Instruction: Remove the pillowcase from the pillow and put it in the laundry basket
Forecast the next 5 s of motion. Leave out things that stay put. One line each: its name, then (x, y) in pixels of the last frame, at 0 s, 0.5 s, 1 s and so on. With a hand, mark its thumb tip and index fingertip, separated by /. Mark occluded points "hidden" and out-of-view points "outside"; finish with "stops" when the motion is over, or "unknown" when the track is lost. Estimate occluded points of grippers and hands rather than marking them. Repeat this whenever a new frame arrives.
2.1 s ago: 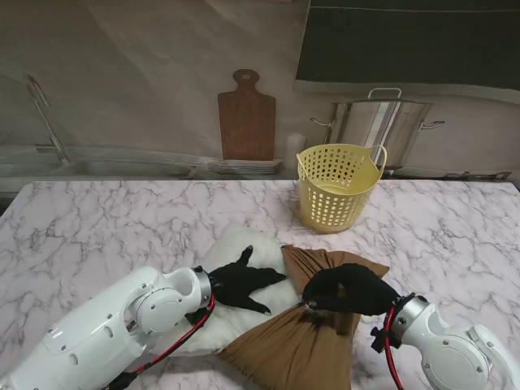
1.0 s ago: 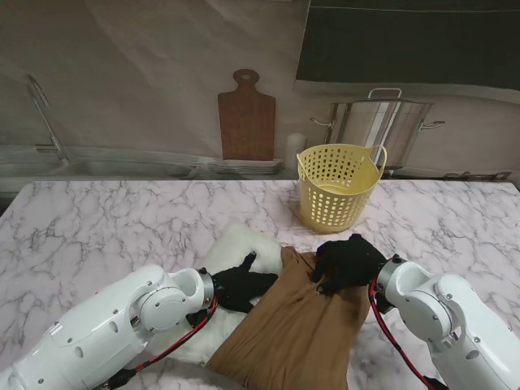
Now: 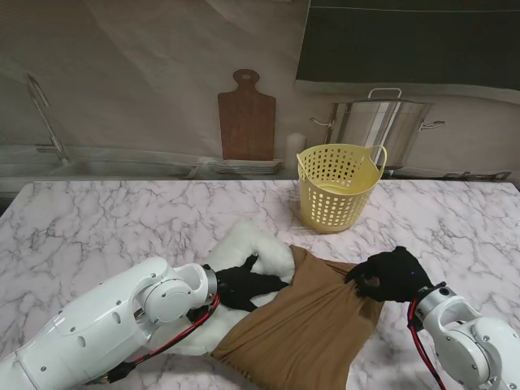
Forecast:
white pillow: (260, 311) (258, 312) (258, 313) (262, 312) (261, 312) (256, 312) (251, 313) (247, 312) (248, 311) (247, 312) (245, 314)
brown pillowcase: (304, 326) (295, 325) (294, 326) (300, 325) (299, 325) (290, 326) (279, 326) (271, 325) stops
left robot hand: (257, 310)/(288, 284) (254, 311)/(280, 279) (252, 311)/(279, 279) (249, 308)/(280, 282) (246, 307)/(278, 283) (242, 309)/(273, 282) (235, 308)/(264, 281) (223, 297)/(243, 273) (216, 269)/(223, 245) (241, 254)/(246, 216) (251, 271)/(262, 226)
right robot hand: (357, 291)/(346, 280) (329, 283)/(326, 252) (312, 282)/(314, 257) (338, 285)/(339, 265) (337, 283)/(340, 258) (316, 278)/(324, 240) (301, 286)/(304, 252) (299, 288)/(302, 266) (304, 289)/(306, 268) (303, 291)/(302, 271) (298, 293)/(297, 272)

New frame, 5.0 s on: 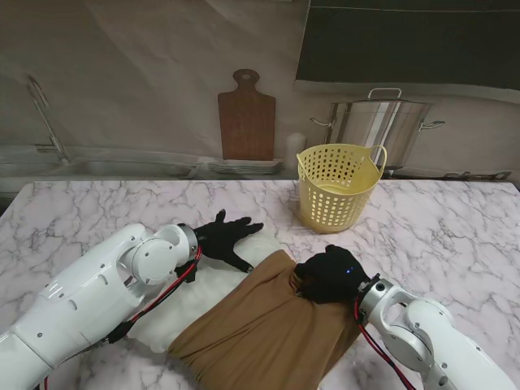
white pillow: (245, 314) (248, 329) (256, 331) (259, 327) (260, 322) (262, 316) (262, 315) (264, 314) (267, 314) (272, 313) (270, 310)
brown pillowcase: (272, 325) (284, 336) (294, 336) (298, 333) (299, 329) (299, 324) (299, 324) (301, 324) (307, 323) (314, 323) (310, 320)
left robot hand: (251, 271)/(262, 226) (253, 280)/(258, 250) (253, 277)/(256, 249) (252, 268)/(253, 245) (248, 277)/(255, 244) (242, 290)/(258, 245) (249, 289)/(263, 245) (251, 280)/(258, 247) (253, 275)/(255, 248) (251, 272)/(253, 248) (245, 264)/(248, 246)
right robot hand: (298, 293)/(297, 272) (300, 286)/(300, 271) (315, 283)/(314, 267) (320, 280)/(320, 265) (322, 277)/(321, 263) (323, 275)/(321, 260) (322, 274)/(321, 260) (330, 276)/(329, 262) (343, 277)/(341, 264) (355, 278)/(353, 265) (353, 278)/(350, 266)

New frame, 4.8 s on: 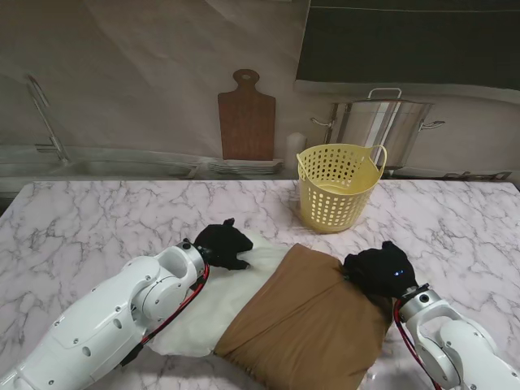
white pillow: (270, 310) (269, 308) (257, 308) (251, 307) (250, 305) (257, 298) (262, 295) (272, 286) (275, 283) stops
brown pillowcase: (309, 321) (311, 319) (298, 317) (289, 314) (288, 311) (295, 307) (301, 298) (304, 289) stops
left robot hand: (248, 266)/(251, 246) (238, 261)/(242, 246) (228, 253)/(234, 239) (224, 255)/(232, 240) (222, 254)/(230, 240) (213, 243)/(218, 232) (219, 280)/(228, 235) (219, 306)/(234, 256) (225, 303)/(242, 267) (228, 295)/(245, 269) (229, 292)/(245, 270)
right robot hand: (347, 277)/(345, 264) (364, 280)/(360, 270) (364, 278)/(360, 270) (327, 312)/(321, 263) (302, 319)/(291, 299) (314, 300)/(305, 290) (316, 287)/(308, 279) (315, 275)/(306, 267) (316, 275)/(307, 268) (314, 282)/(306, 264) (309, 290)/(302, 255)

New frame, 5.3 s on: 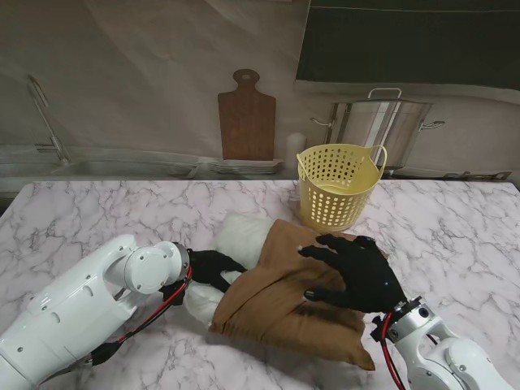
white pillow: (277, 284) (277, 284) (279, 282) (281, 281) (276, 278) (276, 277) (276, 277) (275, 278) (280, 278) (287, 279) (290, 273)
brown pillowcase: (303, 290) (303, 290) (311, 291) (319, 292) (319, 292) (319, 290) (319, 288) (319, 287) (322, 285) (325, 284) (330, 276)
left robot hand: (230, 290)/(245, 271) (232, 287)/(246, 268) (236, 285)/(247, 266) (239, 283)/(247, 264) (210, 253)/(217, 238) (205, 292)/(223, 236) (182, 306)/(200, 251) (181, 309)/(208, 256) (199, 299)/(224, 257) (220, 286)/(238, 258) (232, 272)/(240, 247)
right robot hand: (306, 294)/(300, 250) (292, 310)/(279, 297) (308, 316)/(295, 306) (325, 322)/(312, 314) (318, 314)/(306, 309) (318, 311)/(305, 305) (320, 307)/(308, 300) (319, 304)/(308, 297) (319, 301)/(307, 293) (320, 299)/(308, 289) (321, 295)/(312, 257)

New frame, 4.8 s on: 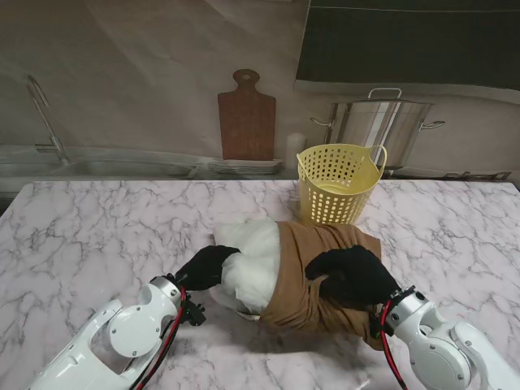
white pillow: (289, 276) (292, 268) (295, 270) (293, 282) (294, 281) (294, 278) (291, 275) (289, 280) (302, 284) (296, 285) (294, 283)
brown pillowcase: (326, 280) (336, 271) (344, 273) (342, 287) (337, 286) (338, 283) (331, 280) (331, 284) (343, 288) stops
left robot hand: (229, 277)/(240, 251) (236, 266)/(242, 242) (237, 267)/(243, 245) (227, 274)/(236, 243) (225, 267)/(235, 208) (210, 263)/(216, 191) (245, 284)/(261, 207) (252, 259)/(256, 238) (249, 264)/(250, 244) (233, 244)/(237, 231) (221, 242)/(222, 201)
right robot hand: (320, 292)/(308, 275) (320, 303)/(315, 239) (312, 318)/(302, 255) (308, 302)/(299, 268) (308, 288)/(299, 257) (308, 283)/(300, 251) (297, 281)/(292, 248) (295, 288)/(292, 253) (313, 290)/(315, 253) (303, 298)/(302, 265) (301, 293)/(299, 262)

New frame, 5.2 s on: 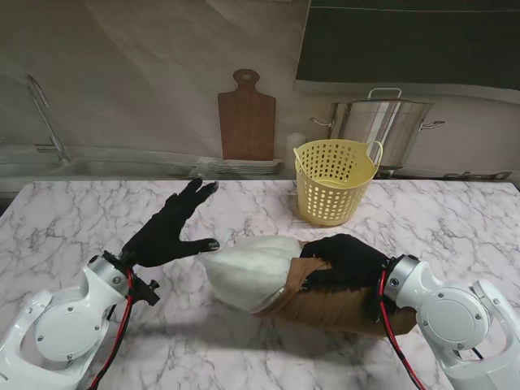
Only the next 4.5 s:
white pillow: (294, 282) (292, 279) (292, 278) (295, 280) (303, 282) (308, 286) (303, 290) stops
brown pillowcase: (342, 290) (337, 286) (335, 285) (339, 288) (350, 295) (359, 303) (356, 308) (350, 304) (346, 301) (341, 299)
left robot hand: (218, 245)/(217, 186) (220, 274)/(232, 206) (247, 273)/(256, 228) (252, 264)/(252, 240) (246, 263)/(241, 238) (241, 259)/(235, 235) (240, 259)/(247, 232) (246, 299)/(263, 231) (256, 292)/(269, 246) (265, 285)/(275, 260)
right robot hand: (302, 288)/(300, 258) (299, 284)/(298, 254) (297, 284)/(295, 253) (305, 286)/(302, 256) (330, 290)/(326, 266) (347, 296)/(342, 278) (334, 304)/(327, 287) (328, 296)/(323, 280) (324, 295)/(318, 279) (320, 294)/(312, 278)

